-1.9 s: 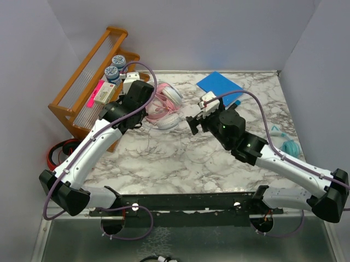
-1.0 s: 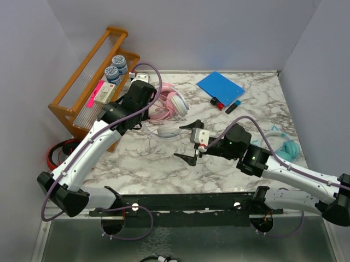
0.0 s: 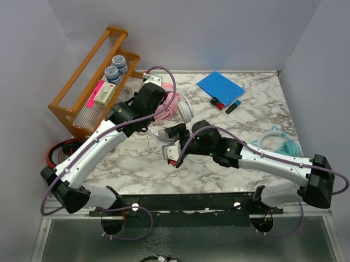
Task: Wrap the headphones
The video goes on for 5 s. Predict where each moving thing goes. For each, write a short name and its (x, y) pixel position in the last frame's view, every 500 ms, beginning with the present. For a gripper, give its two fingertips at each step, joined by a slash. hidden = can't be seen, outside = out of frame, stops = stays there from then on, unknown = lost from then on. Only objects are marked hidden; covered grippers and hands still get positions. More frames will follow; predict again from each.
white wired headphones: (171, 118) (171, 118) (173, 120) (174, 119) (172, 114) (170, 108) (176, 100) (178, 102) stops
robot's left gripper: (144, 110)/(146, 111) (145, 112)/(147, 112) (147, 109)/(150, 110) (144, 106)/(146, 107) (149, 111)/(152, 112) (145, 112)/(147, 112) (155, 102)/(158, 102) (156, 107)/(159, 107) stops
robot's right gripper: (167, 149)/(164, 131) (167, 143)/(165, 134) (171, 142)/(169, 134) (178, 152)/(172, 132) (176, 151)/(178, 125) (187, 158)/(197, 137) (181, 164)/(191, 145) (159, 153)/(170, 134) (155, 143)/(155, 142) (176, 140)/(176, 139) (166, 153)/(171, 135)

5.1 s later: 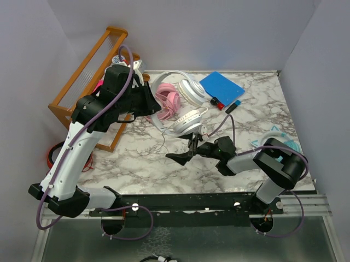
white wired headphones: (178, 104) (179, 102) (180, 100) (176, 108) (174, 122) (175, 126) (177, 123) (179, 121) (179, 123) (178, 123) (181, 116)
robot's left gripper: (158, 108)/(161, 107) (160, 106)/(162, 106) (160, 104)/(163, 104) (157, 111)/(159, 111) (155, 125)/(157, 125) (147, 123)/(150, 123) (145, 116)/(148, 117) (154, 115)/(156, 116) (150, 120)/(152, 120) (152, 121)/(155, 121) (153, 116)/(155, 116)
robot's right gripper: (166, 154)/(170, 134) (158, 151)/(162, 132) (160, 150)/(160, 147) (184, 118)/(185, 118) (196, 90)/(196, 89) (196, 96)/(196, 96) (197, 109)/(197, 108) (191, 113)/(191, 112) (191, 90)/(191, 90) (188, 86)/(188, 86) (195, 108)/(195, 108)

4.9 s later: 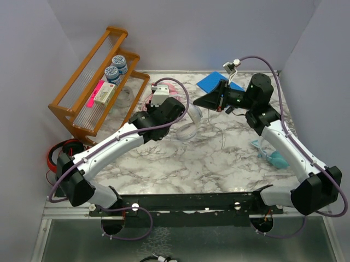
white wired headphones: (180, 117) (184, 112) (185, 102) (188, 96) (190, 99) (194, 105) (193, 122) (197, 140) (183, 148) (180, 144) (180, 141)
robot's left gripper: (153, 117)/(155, 117) (157, 116)/(159, 116) (159, 107)/(162, 107) (164, 103)/(166, 102) (161, 104)/(164, 103) (171, 111)/(174, 110) (174, 125)/(176, 125) (178, 136)/(180, 137) (164, 130)/(166, 132) (159, 116)/(161, 118) (159, 112)/(160, 114)
robot's right gripper: (195, 102)/(195, 102) (185, 131)/(186, 130) (178, 145)/(178, 144) (181, 155)/(181, 155) (184, 157)/(184, 157) (182, 142)/(182, 141) (187, 125)/(187, 125) (189, 115)/(189, 115) (193, 117)/(193, 117) (197, 120)/(197, 120) (197, 127)/(197, 127)

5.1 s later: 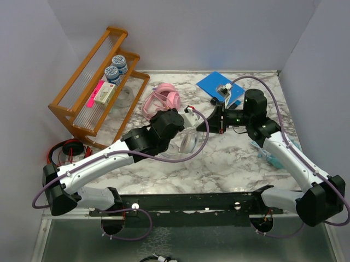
white wired headphones: (180, 140) (185, 133) (189, 126) (196, 119) (196, 112) (196, 109) (193, 105) (191, 102) stops
robot's left gripper: (160, 112)/(161, 114) (159, 111)/(161, 113) (160, 112)/(162, 113) (169, 113)/(171, 113) (172, 116)/(175, 116) (172, 116)/(175, 115) (167, 112)/(170, 112) (165, 107)/(167, 107) (162, 107)/(165, 106) (164, 108)/(166, 107) (164, 109)/(167, 108)
robot's right gripper: (197, 129)/(197, 129) (196, 129)/(196, 129) (196, 132)/(196, 132) (196, 134)/(196, 134) (192, 135)/(193, 134) (190, 135)/(191, 135) (194, 140)/(197, 137) (195, 158)/(198, 153) (192, 143)/(196, 151) (191, 133)/(189, 148) (184, 131)/(182, 140)

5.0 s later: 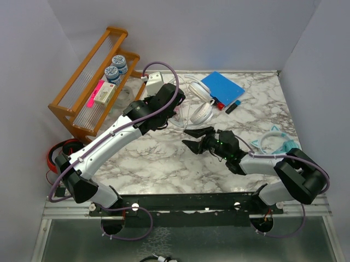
white wired headphones: (190, 102) (190, 103) (192, 108) (192, 122) (188, 140) (183, 151) (174, 156) (174, 154) (175, 153) (176, 152) (176, 150)
robot's left gripper: (164, 109)/(167, 108) (165, 110)/(167, 110) (168, 113)/(170, 113) (170, 125)/(173, 125) (169, 141)/(171, 141) (164, 152)/(166, 152) (156, 158)/(158, 158) (154, 155)/(156, 155) (154, 155)/(156, 155) (155, 154)/(157, 154) (153, 147)/(167, 147)
robot's right gripper: (184, 131)/(182, 140) (181, 132)/(180, 134) (179, 127)/(179, 128) (178, 129)/(178, 129) (176, 140)/(176, 140) (178, 148)/(178, 148) (176, 153)/(176, 153) (180, 148)/(183, 147) (194, 137)/(203, 138) (201, 138)/(213, 139) (211, 127)/(226, 127)

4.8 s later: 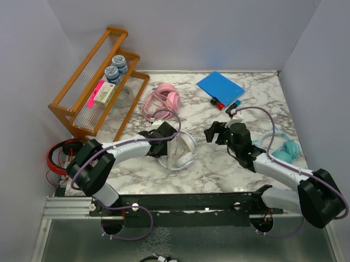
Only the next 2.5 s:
robot's left gripper: (155, 152)/(161, 152) (148, 137)/(168, 136) (131, 139)/(151, 138) (105, 132)/(123, 125) (108, 128)/(127, 124) (114, 121)/(132, 120)
robot's right gripper: (205, 131)/(219, 131) (219, 123)/(237, 120) (228, 123)/(248, 122) (237, 121)/(256, 123) (239, 126)/(257, 127) (239, 121)/(257, 122)

